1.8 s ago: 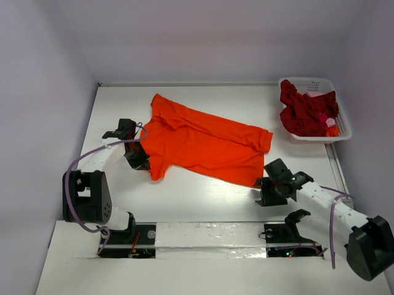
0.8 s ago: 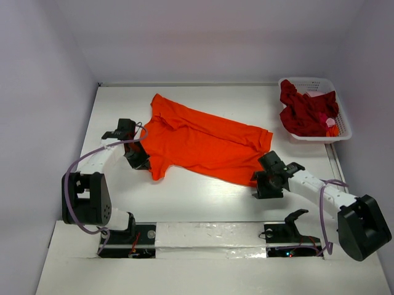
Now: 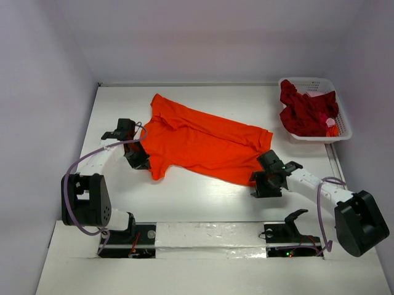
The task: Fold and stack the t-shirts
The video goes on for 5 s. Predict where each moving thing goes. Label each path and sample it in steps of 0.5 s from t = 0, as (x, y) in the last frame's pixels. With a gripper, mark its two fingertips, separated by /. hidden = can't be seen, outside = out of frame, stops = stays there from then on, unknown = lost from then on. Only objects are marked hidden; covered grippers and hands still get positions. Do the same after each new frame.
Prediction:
robot's left gripper: (149, 168)/(150, 167) (149, 168)/(150, 167) (149, 168)/(151, 167) (150, 168)/(151, 167) (150, 168)/(151, 167) (150, 166)/(151, 165) (149, 158)/(150, 157) (148, 150)/(149, 149) (147, 147)/(148, 146) (148, 139)/(149, 139) (149, 131)/(149, 130)
robot's right gripper: (250, 182)/(252, 194) (247, 181)/(248, 190) (246, 181)/(247, 188) (246, 183)/(247, 186) (246, 184)/(246, 184) (250, 180)/(250, 180) (247, 171)/(247, 171) (251, 168)/(251, 168) (256, 165)/(256, 165) (255, 159)/(255, 159) (255, 155)/(255, 155)

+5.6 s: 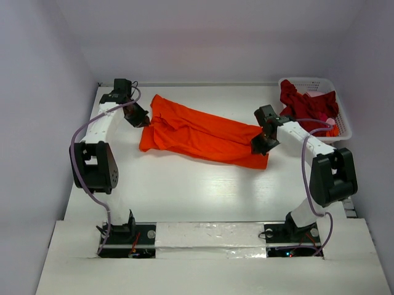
robot's left gripper: (149, 124)/(150, 123) (149, 119)/(150, 118) (149, 118)/(150, 117) (149, 117)/(150, 116) (149, 113)/(150, 112) (150, 110)/(151, 109) (153, 112)/(154, 111) (155, 112)/(156, 111) (155, 110)/(155, 109) (149, 112)/(155, 106) (143, 113)/(146, 109)
robot's right gripper: (254, 153)/(254, 153) (255, 150)/(255, 150) (256, 147)/(256, 147) (255, 148)/(255, 148) (255, 146)/(255, 146) stops

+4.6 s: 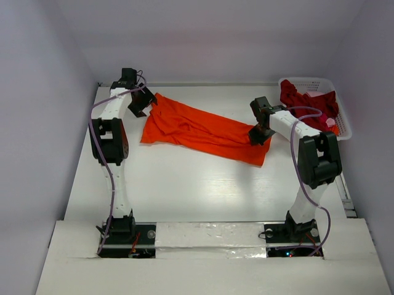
robot's left gripper: (146, 114)/(156, 105) (144, 109)/(145, 108) (158, 110)/(159, 109) (158, 120)/(159, 120) (170, 129)/(175, 126) (162, 138)/(166, 136) (161, 132)/(165, 130) (161, 131)/(165, 128) (162, 129)/(165, 127) (163, 131)/(166, 129) (165, 127)/(166, 126)
robot's right gripper: (254, 145)/(254, 145) (254, 143)/(254, 143) (250, 134)/(264, 146) (253, 130)/(267, 141) stops

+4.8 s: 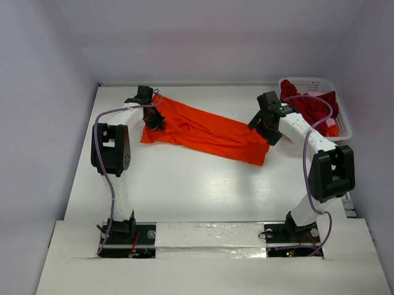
robot's left gripper: (164, 129)/(165, 128) (166, 123)/(167, 123) (172, 119)/(173, 119) (177, 115)/(178, 114) (177, 116)/(178, 116) (176, 114)/(178, 112) (160, 116)/(174, 107) (146, 107)/(159, 98) (147, 137)/(148, 136) (138, 137)/(144, 133) (137, 144)/(143, 140)
robot's right gripper: (254, 131)/(268, 142) (253, 131)/(267, 142) (253, 131)/(267, 142) (253, 131)/(267, 142) (253, 129)/(267, 140) (252, 130)/(267, 140) (252, 130)/(266, 141) (250, 130)/(264, 138) (247, 129)/(247, 129) (242, 130)/(243, 130) (242, 130)/(243, 130)

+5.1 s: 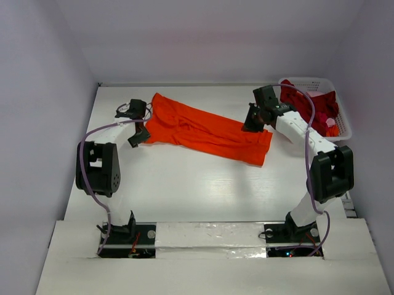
robot's left gripper: (137, 145)/(143, 141) (138, 145)/(144, 142) (139, 144)/(145, 141) (144, 136)/(150, 132) (155, 133)/(161, 129) (159, 133)/(164, 129) stops
robot's right gripper: (242, 129)/(243, 130) (240, 130)/(241, 130) (239, 129)/(240, 130) (237, 132)/(237, 132) (232, 123)/(232, 123) (238, 139)/(238, 139) (233, 149)/(233, 149) (230, 140)/(230, 140) (227, 139)/(227, 139) (228, 143)/(228, 143) (228, 146)/(228, 146)

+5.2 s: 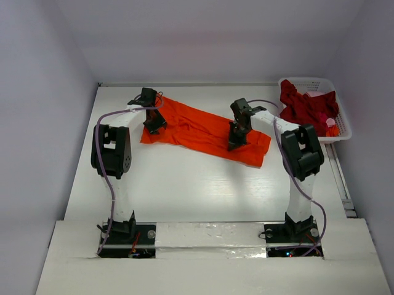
orange t-shirt: (203, 132) (202, 132) (202, 132) (201, 132) (201, 135) (201, 142) (202, 150) (203, 156) (204, 160) (204, 163) (205, 163)
robot's left gripper: (159, 132)/(164, 129) (159, 133)/(164, 130) (159, 134)/(164, 130) (158, 131)/(163, 127) (159, 126)/(164, 122) (163, 120)/(168, 116) (171, 118)/(175, 114) (177, 117)/(181, 113) (183, 119)/(188, 115) (188, 118)/(192, 115) (189, 117)/(193, 113)
robot's right gripper: (228, 150)/(228, 150) (227, 151)/(227, 151) (225, 151)/(225, 151) (224, 153)/(224, 153) (216, 162)/(216, 162) (207, 171)/(207, 171) (199, 179)/(199, 179) (191, 188)/(191, 188) (187, 195)/(187, 195) (183, 202)/(183, 202) (183, 201)/(183, 201)

